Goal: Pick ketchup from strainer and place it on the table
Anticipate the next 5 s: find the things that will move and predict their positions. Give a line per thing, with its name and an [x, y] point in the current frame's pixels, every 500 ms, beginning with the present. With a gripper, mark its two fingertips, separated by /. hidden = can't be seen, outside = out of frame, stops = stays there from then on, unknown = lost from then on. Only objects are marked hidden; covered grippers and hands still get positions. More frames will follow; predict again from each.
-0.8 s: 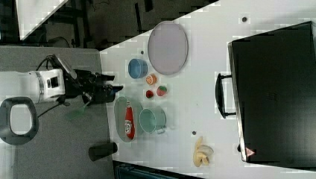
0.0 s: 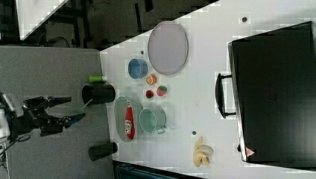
red ketchup bottle: [129, 122] [129, 122] [129, 122] [129, 122] [129, 121] [130, 121] [127, 121] [119, 121] [112, 121] [113, 104] [115, 87]
black robot gripper: [71, 99]/[85, 115] [79, 115]/[90, 124] [88, 129]/[96, 131] [106, 128]/[115, 130] [121, 128]/[128, 129] [125, 129]/[132, 129] [125, 130]/[131, 130] [117, 131]/[123, 132] [109, 132]/[116, 134] [111, 117]/[118, 118] [113, 102]/[121, 102]

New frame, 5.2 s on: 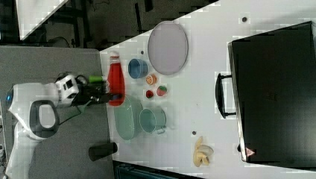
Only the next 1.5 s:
red ketchup bottle: [116, 81] [138, 85] [161, 90] [184, 95]
black robot gripper: [114, 95]/[122, 96] [135, 99]/[144, 101] [157, 104]/[166, 106] [179, 108]/[188, 111]

